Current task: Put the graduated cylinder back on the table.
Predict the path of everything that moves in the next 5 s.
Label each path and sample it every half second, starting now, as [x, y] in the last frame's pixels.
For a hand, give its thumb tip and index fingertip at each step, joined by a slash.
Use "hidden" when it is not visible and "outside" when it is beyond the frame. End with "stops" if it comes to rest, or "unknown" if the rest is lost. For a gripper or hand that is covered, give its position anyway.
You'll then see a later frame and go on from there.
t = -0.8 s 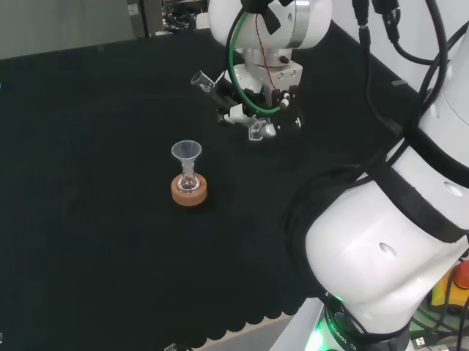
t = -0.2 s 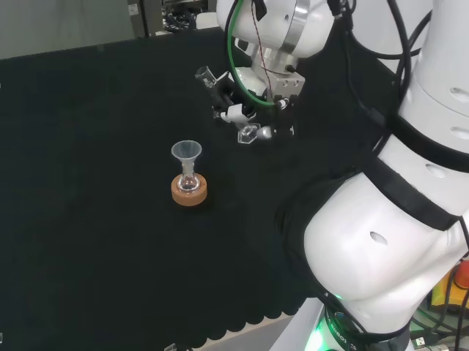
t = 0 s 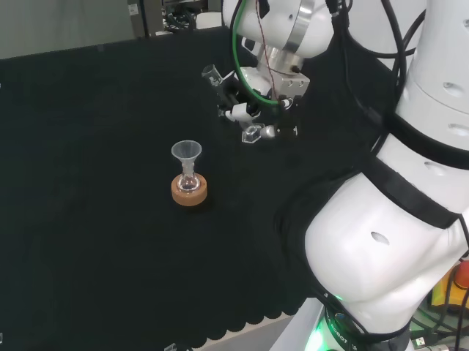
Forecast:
clear glass graduated cylinder: [230, 103] [221, 100] [202, 102] [193, 105] [190, 108] [191, 110] [193, 113] [199, 112] stops
five-fingered robot hand: [221, 113]/[220, 91] [211, 109]/[210, 88] [191, 110]/[189, 91] [183, 112]/[182, 97] [180, 115]/[179, 100] [181, 117]/[179, 103] [181, 122]/[180, 107] [185, 121]/[181, 109] [185, 120]/[181, 104] [185, 117]/[183, 92] [194, 107]/[193, 78]

